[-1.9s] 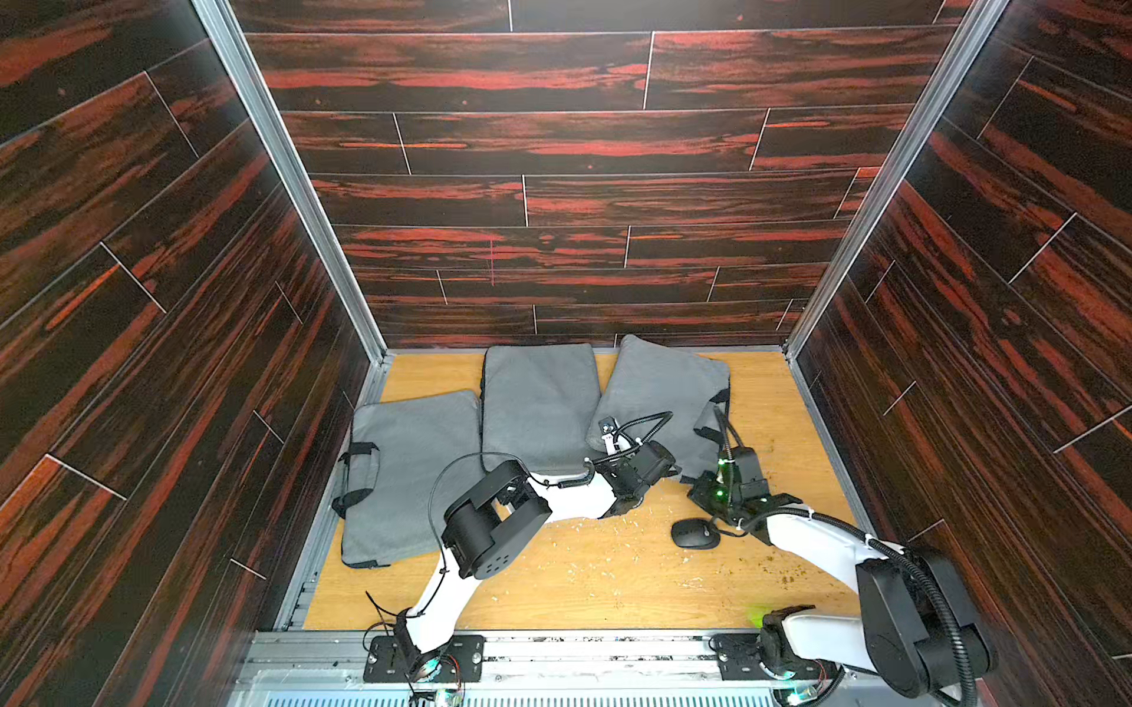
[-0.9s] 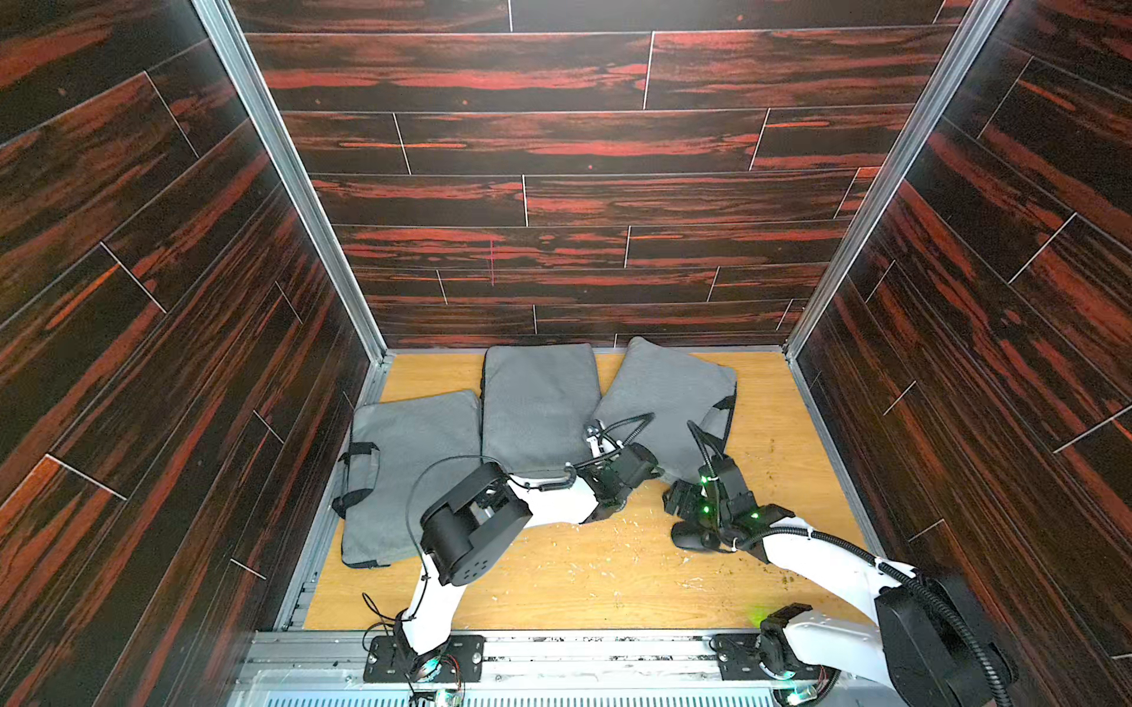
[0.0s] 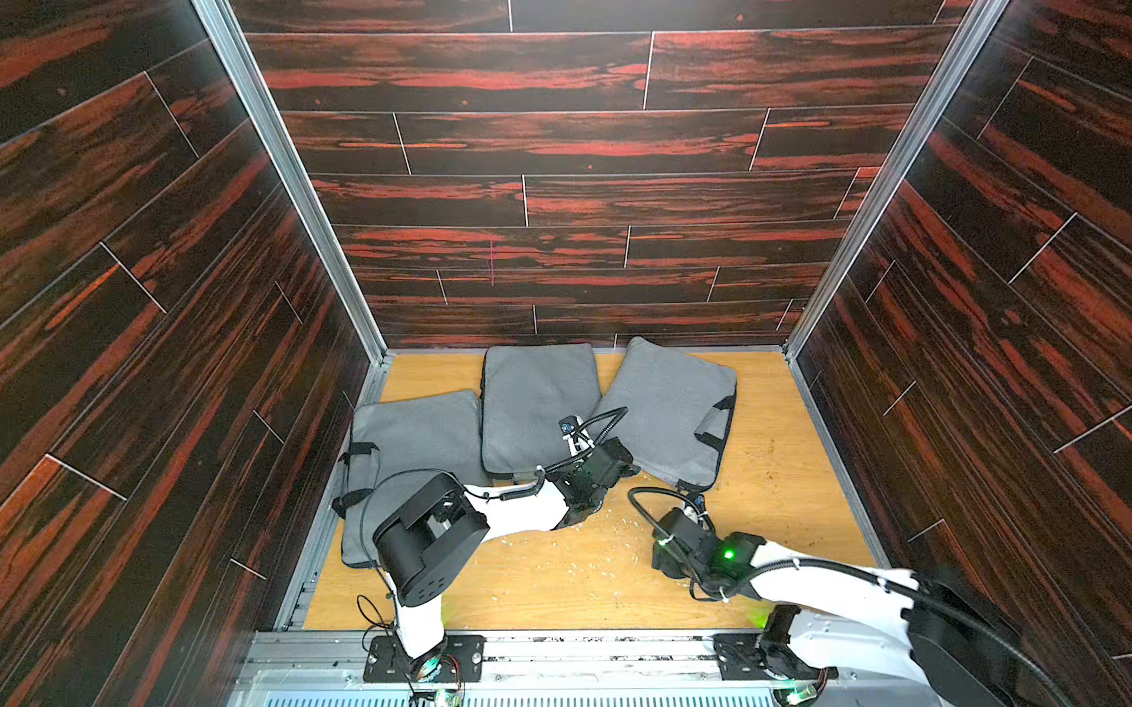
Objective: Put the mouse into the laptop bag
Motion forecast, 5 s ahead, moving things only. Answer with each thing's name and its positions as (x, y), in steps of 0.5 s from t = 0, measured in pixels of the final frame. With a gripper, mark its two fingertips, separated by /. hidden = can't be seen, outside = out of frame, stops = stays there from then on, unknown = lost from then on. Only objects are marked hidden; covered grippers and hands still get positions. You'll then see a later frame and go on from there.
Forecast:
black computer mouse: hidden hidden hidden hidden hidden (752, 460) (756, 461) (757, 423) hidden hidden hidden
robot's left gripper: (586, 456)/(618, 442) (583, 453)/(615, 439) (621, 424)/(658, 423) (666, 422)/(699, 433) (675, 416)/(708, 435) (684, 425)/(698, 433) (693, 427)/(693, 427) (703, 388)/(704, 388) stops
robot's right gripper: (655, 550)/(688, 557) (659, 547)/(686, 553) (704, 479)/(727, 496) (761, 447)/(778, 469) (748, 445)/(765, 466) (746, 445)/(762, 466) (750, 449)/(764, 470) (757, 407)/(767, 427) (737, 385)/(746, 404) (717, 385)/(729, 406) (720, 399)/(732, 417)

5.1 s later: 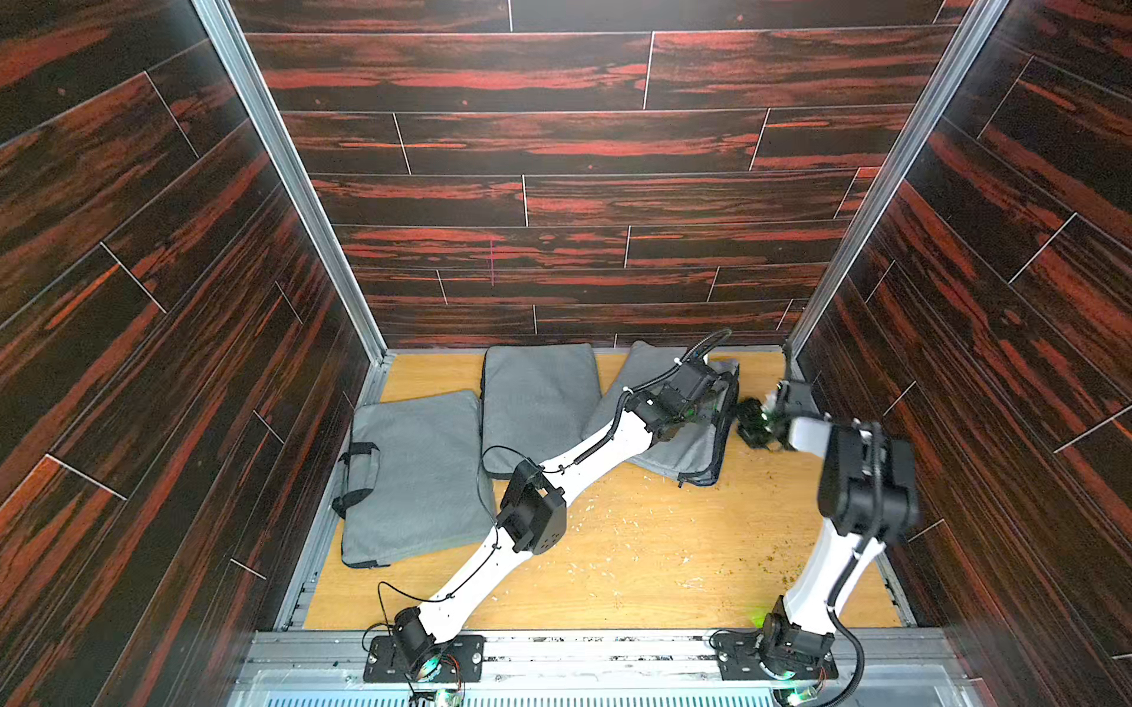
robot's left gripper: (699, 395)/(700, 395) (669, 425)/(704, 427) (610, 444)/(648, 440) (595, 443)/(632, 435) (577, 442)/(613, 431) (560, 444)/(596, 432) (552, 447)/(587, 433) (551, 447)/(586, 433) (554, 449)/(588, 434) (592, 464)/(622, 449) (621, 480)/(646, 460)
robot's right gripper: (726, 410)/(738, 429) (741, 442)/(757, 469) (688, 465)/(710, 479) (686, 481)/(697, 488) (682, 481)/(699, 490) (672, 512)/(691, 522) (669, 499)/(688, 510) (672, 493)/(684, 501) (675, 495)/(677, 497) (665, 511)/(666, 511) (661, 515)/(661, 515)

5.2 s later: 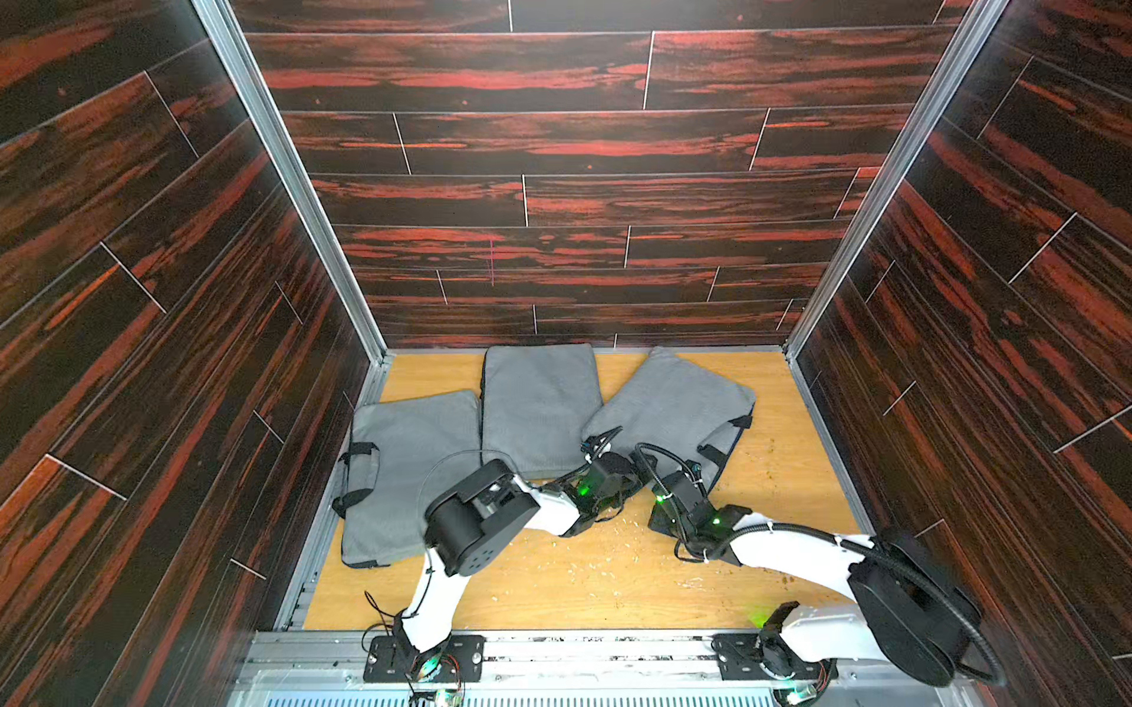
grey laptop bag: (669, 417) (670, 415) (676, 414) (681, 410) (677, 405) (677, 405) (677, 405) (677, 405) (692, 403) stops
robot's left gripper: (633, 479)/(655, 460) (649, 466)/(650, 465) (649, 459)/(650, 458) (640, 447)/(642, 446) (635, 439)/(637, 438) (635, 439)/(637, 439) (635, 440)/(637, 439) (635, 440)/(637, 439) (641, 427)/(643, 426) (610, 434)/(637, 419) (642, 461)/(664, 441)
robot's right gripper: (661, 513)/(661, 514) (666, 511)/(667, 511) (678, 510)/(679, 510) (691, 517)/(692, 518) (683, 516)/(692, 520) (657, 489)/(670, 495) (665, 492)/(666, 493) (681, 494)/(682, 495) (678, 484)/(679, 485) (670, 486)/(671, 486) (667, 486)/(668, 487)

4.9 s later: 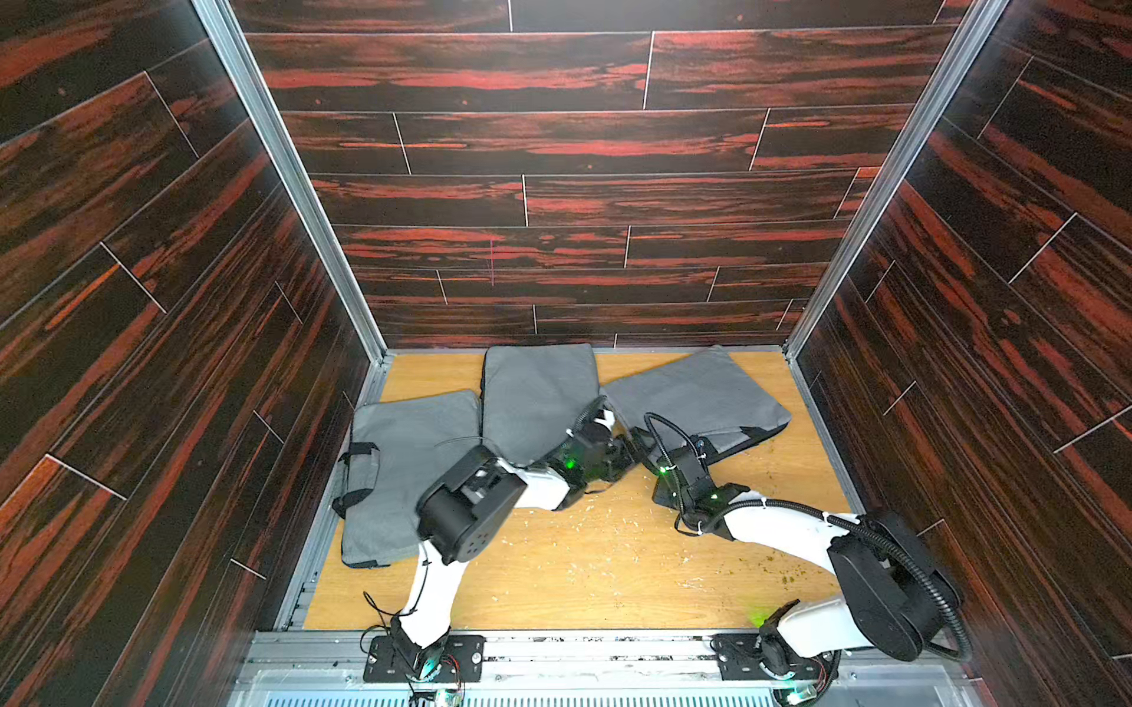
grey laptop bag: (697, 405) (697, 405) (697, 405) (697, 408) (695, 418) (693, 431) (692, 435) (704, 427) (720, 422) stops
robot's left gripper: (636, 457)/(659, 437) (645, 465)/(666, 443) (652, 480)/(672, 455) (662, 471)/(663, 470) (659, 473)/(661, 472) (642, 470)/(643, 469) (615, 454)/(616, 453) (626, 410)/(628, 409) (632, 387)/(636, 385) (591, 373)/(615, 355) (596, 429)/(617, 406)
robot's right gripper: (667, 485)/(668, 486) (667, 487)/(668, 487) (667, 487)/(668, 487) (672, 490)/(673, 490) (703, 489)/(704, 490) (733, 495)/(734, 496) (759, 513)/(760, 514) (762, 513)/(763, 514) (733, 511)/(734, 512) (698, 510)/(699, 511) (682, 504)/(683, 505)

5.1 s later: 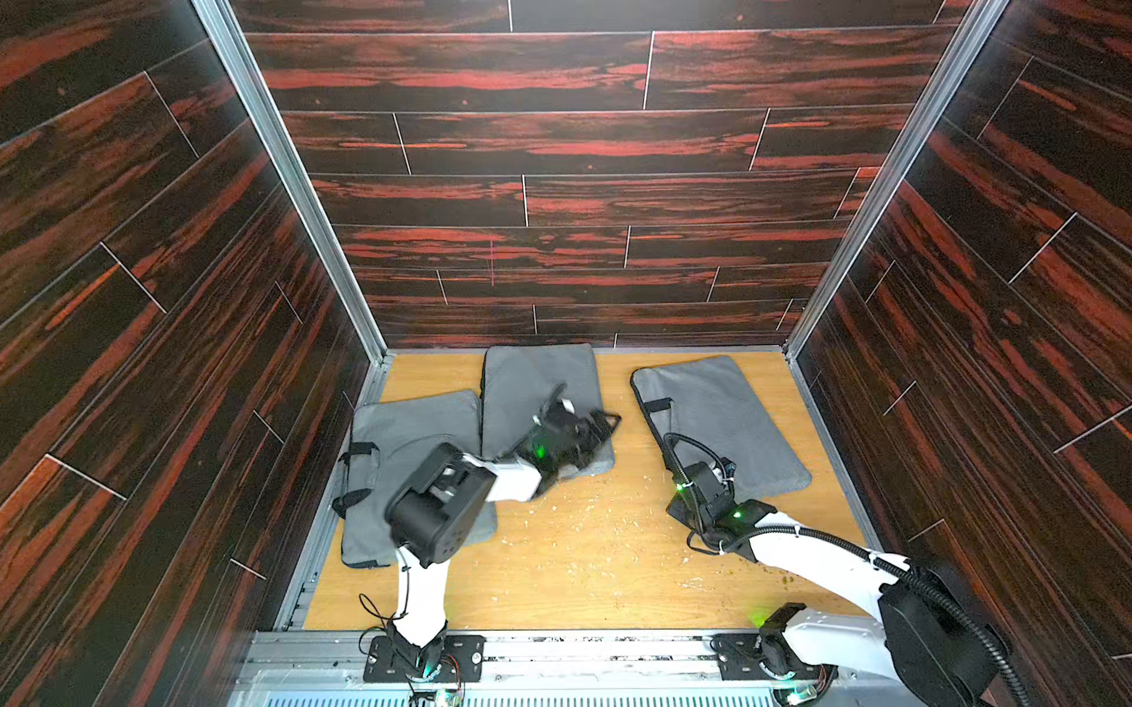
robot's left gripper: (603, 444)/(622, 419) (646, 469)/(660, 443) (668, 480)/(676, 467) (674, 475)/(675, 474) (670, 471)/(671, 471) (672, 466)/(672, 465) (671, 452)/(672, 450) (650, 466)/(667, 444) (674, 469)/(674, 469) (676, 467)/(677, 466) (608, 447)/(640, 430)
robot's right gripper: (681, 504)/(682, 505) (677, 503)/(678, 504) (673, 502)/(674, 503) (672, 510)/(673, 510) (680, 516)/(681, 517) (693, 515)/(694, 516) (684, 501)/(685, 502) (675, 498)/(676, 499) (680, 502)/(681, 503) (698, 501)/(699, 502) (694, 490)/(718, 507)

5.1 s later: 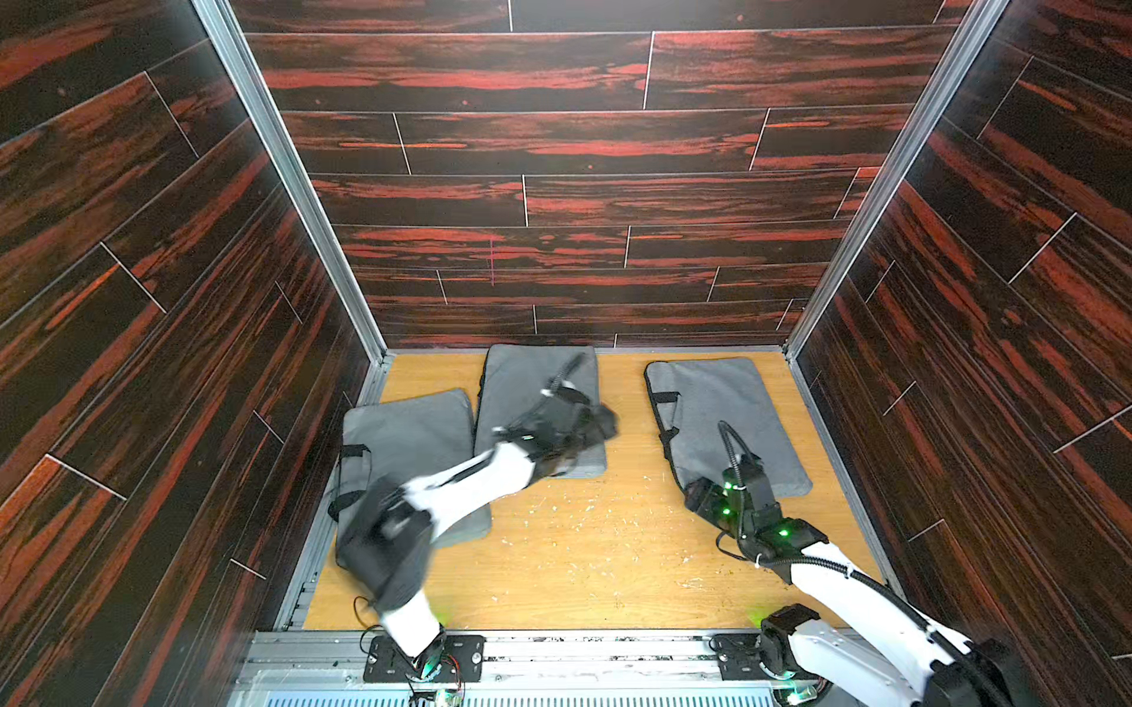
grey laptop bag: (540, 412) (540, 412) (540, 412) (531, 408) (545, 414) (571, 423) (589, 427) stops
grey laptop bag: (410, 475) (410, 475) (410, 475) (401, 475) (411, 473) (434, 470) (454, 469) stops
robot's left gripper: (580, 435)/(616, 419) (467, 475)/(510, 458) (448, 515)/(491, 496) (470, 505)/(474, 503) (478, 502)/(480, 502) (524, 504)/(526, 504) (506, 507)/(536, 505) (417, 452)/(458, 433) (364, 492)/(398, 466) (379, 471)/(412, 449) (401, 454)/(443, 440)
robot's right gripper: (685, 488)/(713, 505) (616, 456)/(644, 465) (575, 440)/(598, 447) (580, 444)/(588, 447) (598, 452)/(599, 452) (639, 473)/(640, 474) (638, 476)/(658, 483) (669, 405)/(703, 419) (713, 469)/(749, 468) (752, 446)/(800, 459) (734, 444)/(780, 450)

